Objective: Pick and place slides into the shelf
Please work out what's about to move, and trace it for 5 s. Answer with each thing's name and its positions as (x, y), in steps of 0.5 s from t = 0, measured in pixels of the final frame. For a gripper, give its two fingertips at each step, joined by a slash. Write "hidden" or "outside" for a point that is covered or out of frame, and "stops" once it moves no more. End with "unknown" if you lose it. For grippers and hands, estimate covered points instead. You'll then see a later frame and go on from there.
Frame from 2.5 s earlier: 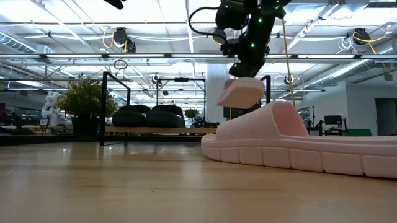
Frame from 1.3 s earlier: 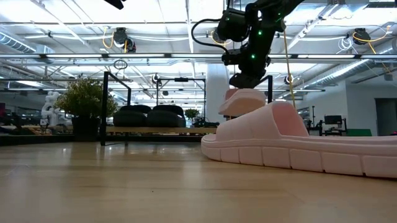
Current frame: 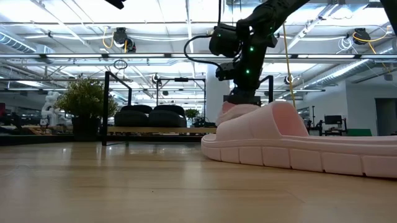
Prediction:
pink slide sandal: (301, 144) (301, 144) (301, 144) (301, 144) (301, 144) (301, 144) (301, 144) (301, 144) (301, 144) (293, 139) (288, 85)
robot's left gripper: (122, 8)/(125, 1) (122, 8)/(125, 1) (122, 8)/(125, 1) (122, 8)/(125, 1) (122, 8)/(124, 1) (122, 8)/(124, 1) (122, 8)/(124, 1) (121, 8)/(124, 1) (118, 4)/outside (116, 1)/outside (116, 2)/outside
robot's right gripper: (241, 106)/(241, 106) (244, 106)/(244, 106) (244, 107)/(244, 106) (244, 110)/(244, 107) (243, 112)/(245, 106) (242, 101)/(244, 94) (246, 51)/(238, 57) (300, 68)/(275, 71) (292, 108)/(268, 104) (274, 128)/(268, 124) (254, 83)/(253, 83)

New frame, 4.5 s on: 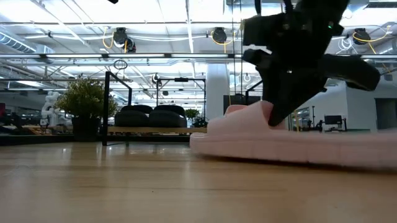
pink slide sandal: (293, 139) (288, 85) (232, 53) (210, 51) (210, 78) (209, 93) (208, 97) (202, 92) (198, 83) (206, 81) (204, 97)
robot's left gripper: (116, 1)/outside (116, 2)/outside (109, 9)/(110, 2) (91, 20)/(90, 18) (91, 21)/(89, 21) (91, 21)/(89, 21) (93, 20)/(91, 20) stops
robot's right gripper: (274, 128)/(268, 124) (254, 83)/(253, 83) (235, 55)/(235, 55) (221, 60)/(221, 60) (218, 77)/(218, 77) (221, 91)/(221, 91) (220, 95)/(220, 95) (221, 102)/(221, 102) (211, 79)/(211, 79) (219, 79)/(219, 79) (219, 100)/(219, 100)

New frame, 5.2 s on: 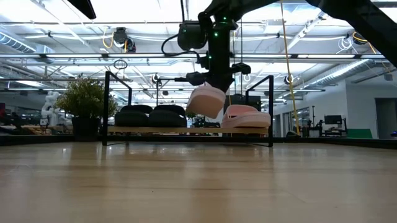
pink slide sandal: (206, 101) (205, 102) (205, 107) (205, 111) (202, 112) (201, 114) (202, 115) stops
robot's right gripper: (220, 100)/(220, 100) (220, 102)/(220, 101) (222, 107)/(222, 107) (222, 110)/(222, 110) (216, 111)/(216, 111) (212, 113)/(217, 112) (219, 118)/(223, 116) (219, 117)/(222, 116) (216, 112)/(220, 111) (216, 112)/(219, 111) (212, 90)/(215, 90)

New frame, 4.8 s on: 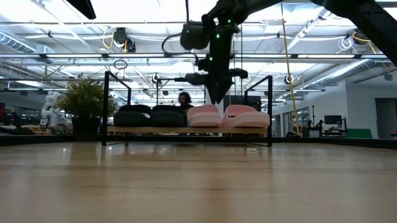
robot's left gripper: (94, 19)/(92, 20) (89, 22)/(84, 21) (76, 3)/outside outside outside (96, 25)/(86, 10) (97, 45)/(87, 32) (95, 59)/(87, 46) (97, 69)/(90, 59) stops
robot's right gripper: (215, 105)/(218, 104) (207, 43)/(210, 44) outside outside (307, 17)/(307, 21) (309, 38)/(308, 42) (311, 48)/(310, 52) (303, 61)/(302, 65) stops

